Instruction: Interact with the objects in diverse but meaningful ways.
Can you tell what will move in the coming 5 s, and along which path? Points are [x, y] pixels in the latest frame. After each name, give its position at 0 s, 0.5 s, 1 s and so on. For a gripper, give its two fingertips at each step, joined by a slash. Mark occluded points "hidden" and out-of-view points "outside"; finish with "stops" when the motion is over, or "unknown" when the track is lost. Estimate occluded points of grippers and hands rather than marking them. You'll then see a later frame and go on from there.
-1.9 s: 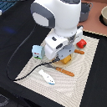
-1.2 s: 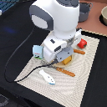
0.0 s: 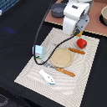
yellow toy bread loaf: [76, 31] [65, 33] [59, 36] [57, 37] stops
gripper: [71, 31]/[75, 26] [65, 32]/[67, 26] [56, 38]/[58, 33] [57, 36]/[60, 27] [59, 22]/[62, 14] [52, 21]/[56, 13] [43, 21]/[54, 15] [38, 22]/[53, 21] [32, 29]/[48, 28] [27, 35]/[43, 36] [29, 37]/[44, 40]

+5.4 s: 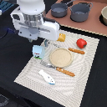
light blue toy milk carton: [38, 52] [38, 52] [39, 52] [40, 50] [34, 50] [26, 55] [26, 62] [29, 68] [30, 72] [29, 74] [28, 74]
gripper: [30, 38]/[45, 42] [29, 43]/[43, 48] [30, 47]/[40, 50] [35, 46]/[43, 48] [27, 43]/[37, 46] [15, 48]/[25, 52] [17, 56]/[28, 60] [20, 62]/[30, 66] [23, 66]/[32, 70] [21, 71]/[30, 75] [17, 71]/[31, 78]

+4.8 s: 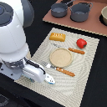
light blue toy milk carton: [28, 74] [28, 74] [30, 73] stops
gripper: [18, 71]/[31, 77] [17, 71]/[31, 78] [22, 65]/[38, 71] [28, 53]/[47, 58] [37, 39]/[58, 42] [38, 44]/[57, 48] [34, 49]/[51, 55] [30, 52]/[46, 59] [27, 57]/[43, 65] [23, 62]/[37, 71] [21, 64]/[35, 73]

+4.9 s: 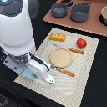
light blue toy milk carton: [30, 73] [27, 72] [25, 70] [23, 69] [23, 66] [24, 68] [24, 69] [25, 70] stops
gripper: [21, 64]/[35, 73] [23, 66]/[32, 72] [23, 66]/[32, 72] [15, 61]/[25, 67] [14, 55]/[24, 61] [16, 60]/[25, 66] [17, 62]/[25, 68] [17, 63]/[26, 69] [16, 63]/[29, 71] [14, 62]/[31, 67] [12, 51]/[33, 51]

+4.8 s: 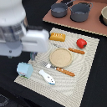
white and blue toy fish: [47, 77] [47, 77] [47, 77] [47, 77] [47, 77] [47, 77] [47, 77] [47, 78] [46, 79] [46, 78] [55, 72]
gripper: [10, 55]/[31, 57] [18, 52]/[38, 52] [30, 60]/[49, 58] [36, 60]/[52, 52] [38, 63]/[54, 55] [37, 71]/[53, 63] [38, 76]/[53, 69] [39, 80]/[54, 72] [39, 81]/[48, 77] [42, 81]/[48, 79] [52, 74]/[59, 71]

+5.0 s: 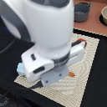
white and blue toy fish: [55, 72] [66, 58] [69, 52] hidden hidden hidden hidden [64, 56] stops
gripper: [52, 74]/[59, 71] [65, 59]/[70, 55] [67, 53]/[72, 50] [66, 53]/[70, 50] [65, 53]/[69, 50] [62, 56]/[66, 53] [65, 58]/[73, 52] [74, 45]/[86, 35] [83, 34]/[93, 24] [82, 36]/[91, 27] [79, 42]/[88, 34]

